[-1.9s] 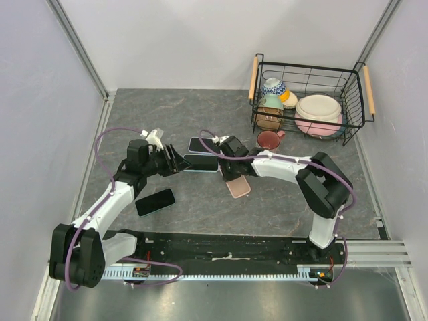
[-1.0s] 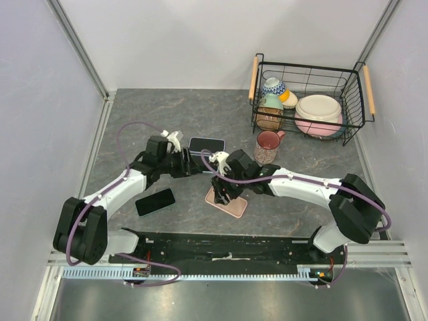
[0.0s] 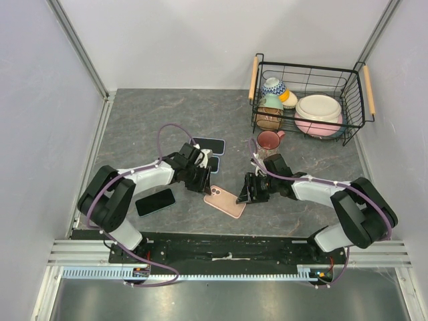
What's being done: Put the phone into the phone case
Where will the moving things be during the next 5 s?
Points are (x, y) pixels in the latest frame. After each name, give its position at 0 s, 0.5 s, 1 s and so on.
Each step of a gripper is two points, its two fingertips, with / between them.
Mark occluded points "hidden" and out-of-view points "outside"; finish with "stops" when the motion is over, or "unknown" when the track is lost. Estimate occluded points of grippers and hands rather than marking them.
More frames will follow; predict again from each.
pink phone case: (225, 201) (225, 200) (218, 193) (215, 191) stops
robot's left gripper: (205, 192)/(210, 193) (208, 191)/(208, 191) (201, 187)/(201, 187) (196, 187)/(196, 187) (195, 187)/(198, 187) (185, 177)/(198, 175) (150, 182)/(162, 174) (146, 182)/(157, 172) (137, 194)/(149, 181) (129, 203)/(140, 185) (137, 209)/(148, 191)
robot's right gripper: (237, 202)/(246, 202) (235, 201)/(245, 201) (237, 197)/(253, 197) (238, 197)/(255, 196) (239, 196)/(255, 195) (239, 196)/(255, 194) (234, 188)/(250, 186) (208, 190)/(223, 184) (181, 188)/(195, 181) (168, 198)/(181, 192) (163, 198)/(176, 194)

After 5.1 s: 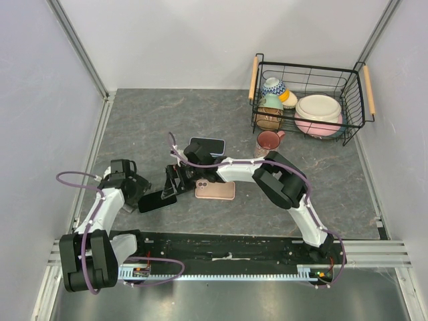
black phone: (157, 201) (164, 191) (171, 184) (192, 185) (196, 186) (197, 186) (197, 186) (199, 183) (197, 183) (201, 174) (229, 161)
robot's left gripper: (138, 206)/(149, 189) (146, 189)/(157, 175) (156, 184)/(166, 173) (176, 179)/(187, 170) (180, 182)/(192, 174) (180, 183)/(192, 175) (181, 183)/(192, 175) (184, 183)/(194, 176) (182, 185)/(192, 177) (176, 173)/(187, 169) (179, 172)/(188, 170)
robot's right gripper: (163, 197)/(176, 194) (170, 193)/(184, 191) (175, 183)/(189, 182) (195, 189)/(210, 189) (203, 183)/(218, 183) (207, 188)/(219, 189) (210, 188)/(215, 190) (207, 182)/(209, 182) (206, 182)/(206, 182) (209, 172)/(209, 172) (238, 160)/(238, 160)

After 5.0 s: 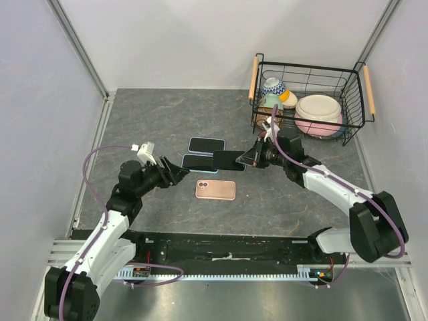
black phone: (229, 160) (232, 170) (224, 178) (219, 183) (218, 185) (217, 186) (215, 187) (214, 187) (211, 187) stops
robot's left gripper: (179, 171)/(188, 170) (184, 178)/(190, 177) (191, 181)/(191, 181) (193, 186)/(193, 186) (194, 188)/(195, 187) (194, 187)/(196, 186) (197, 186)/(199, 185) (197, 185)/(199, 185) (189, 177)/(194, 176) (196, 176)/(200, 176) (206, 186)/(208, 186)
robot's right gripper: (238, 160)/(238, 160) (241, 168)/(241, 168) (234, 176)/(234, 176) (228, 181)/(228, 181) (227, 184)/(227, 184) (226, 185)/(226, 185) (225, 185)/(225, 185) (224, 186)/(224, 186) (221, 186)/(221, 186) stops

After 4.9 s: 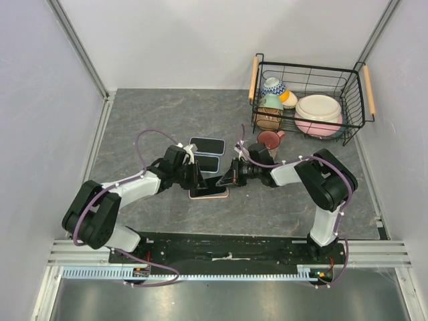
robot's left gripper: (205, 186)/(207, 186) (213, 183)/(214, 183) (215, 184)/(215, 184) (213, 186)/(213, 186) (214, 187)/(214, 187) (216, 188)/(216, 188) stops
robot's right gripper: (219, 186)/(219, 186) (219, 187)/(219, 187) (218, 188)/(220, 188) (217, 188)/(223, 187) (219, 187)/(225, 187) (222, 188)/(229, 187) (237, 195)/(243, 193) (232, 196)/(241, 195) (224, 193)/(229, 194) (228, 193)/(229, 193) (222, 186)/(233, 186)

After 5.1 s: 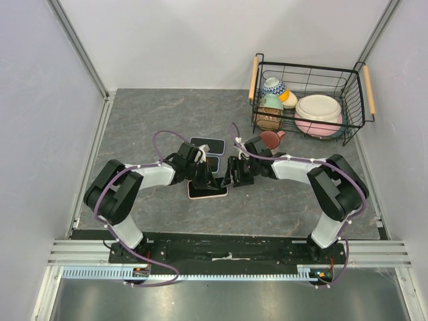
pink phone case: (208, 189) (208, 189) (208, 189) (208, 189) (208, 189) (209, 190) (209, 193) (210, 195) (210, 203) (209, 207) (209, 207)
black phone: (208, 188) (208, 188) (208, 188) (208, 188) (208, 188) (209, 190) (209, 192) (210, 195) (210, 203) (209, 207) (209, 207)
robot's left gripper: (218, 188)/(218, 188) (218, 188)/(218, 188) (219, 188)/(219, 188) (221, 180)/(221, 180) (220, 181)/(220, 181) (220, 181)/(220, 181) (207, 184)/(215, 182) (190, 196)/(201, 193) (193, 198)/(203, 194) (195, 198)/(200, 196) (210, 209)/(210, 209)
robot's right gripper: (223, 185)/(234, 185) (225, 179)/(230, 179) (224, 177)/(226, 177) (225, 177)/(226, 178) (224, 177)/(225, 177) (223, 174)/(223, 174) (221, 177)/(221, 177) (225, 189)/(225, 189) (227, 215)/(228, 215) (230, 213)/(238, 212) (223, 217)/(228, 217)

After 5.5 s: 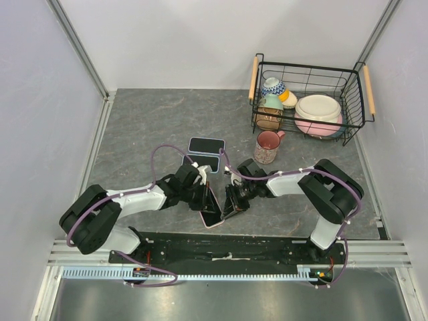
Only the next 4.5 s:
pink phone case: (209, 207) (209, 207) (209, 207) (209, 207) (209, 207) (212, 208) (216, 208) (220, 208) (224, 207) (226, 205)
black phone: (209, 207) (209, 207) (209, 207) (209, 207) (209, 207) (212, 207) (216, 208) (220, 208) (224, 207) (226, 205)
robot's left gripper: (216, 210)/(216, 210) (221, 215)/(221, 215) (221, 216)/(221, 216) (210, 203)/(215, 203) (199, 221)/(205, 220) (205, 223)/(208, 222) (210, 224)/(212, 223) (213, 223)/(215, 222) (216, 217)/(217, 217) (208, 192)/(212, 192)
robot's right gripper: (222, 218)/(225, 218) (223, 219)/(225, 219) (225, 219)/(225, 219) (223, 217)/(224, 217) (220, 212)/(223, 211) (222, 209)/(225, 208) (225, 207)/(228, 207) (226, 204)/(230, 204) (230, 196)/(234, 196) (231, 193)/(242, 192)

